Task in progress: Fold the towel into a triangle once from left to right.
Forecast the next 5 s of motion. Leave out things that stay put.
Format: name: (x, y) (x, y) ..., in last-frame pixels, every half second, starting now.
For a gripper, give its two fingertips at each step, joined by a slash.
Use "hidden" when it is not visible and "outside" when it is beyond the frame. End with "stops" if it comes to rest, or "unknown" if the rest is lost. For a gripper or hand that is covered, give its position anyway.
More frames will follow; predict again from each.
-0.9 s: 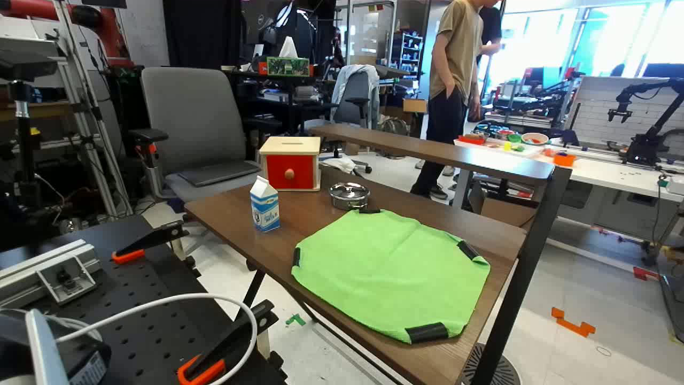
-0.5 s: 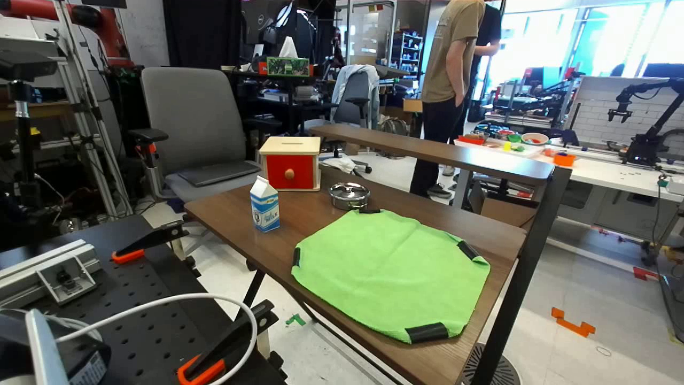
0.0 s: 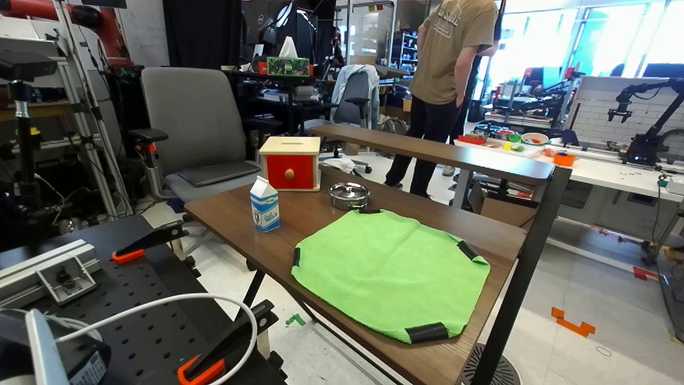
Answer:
gripper: outside outside outside outside outside outside outside (182, 43)/(118, 46) (264, 124)/(197, 136) (283, 217)/(219, 227) (292, 260)/(232, 268)

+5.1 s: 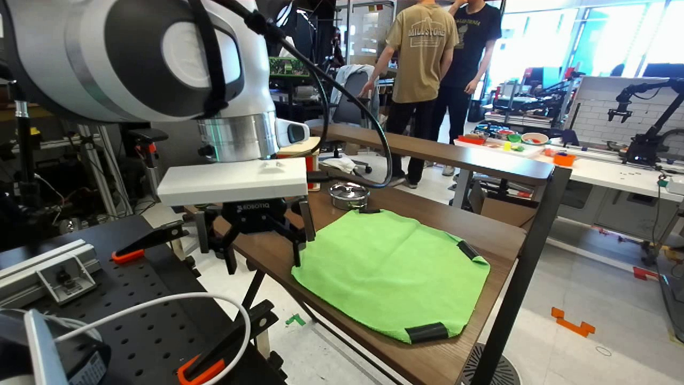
green towel: (389, 272) (389, 272) (389, 272) (386, 271) (385, 271) (392, 270) (408, 274) (414, 280) (417, 284) (426, 278) (426, 279)
gripper: (295, 263)/(235, 270) (317, 262)/(264, 265) (321, 253)/(278, 255) (313, 252)/(299, 253) (311, 252)/(305, 252) (323, 230)/(317, 230) (355, 209)/(349, 208) (399, 239)/(392, 238) (423, 255)/(416, 254) (458, 241)/(452, 241) (475, 247)/(449, 251)

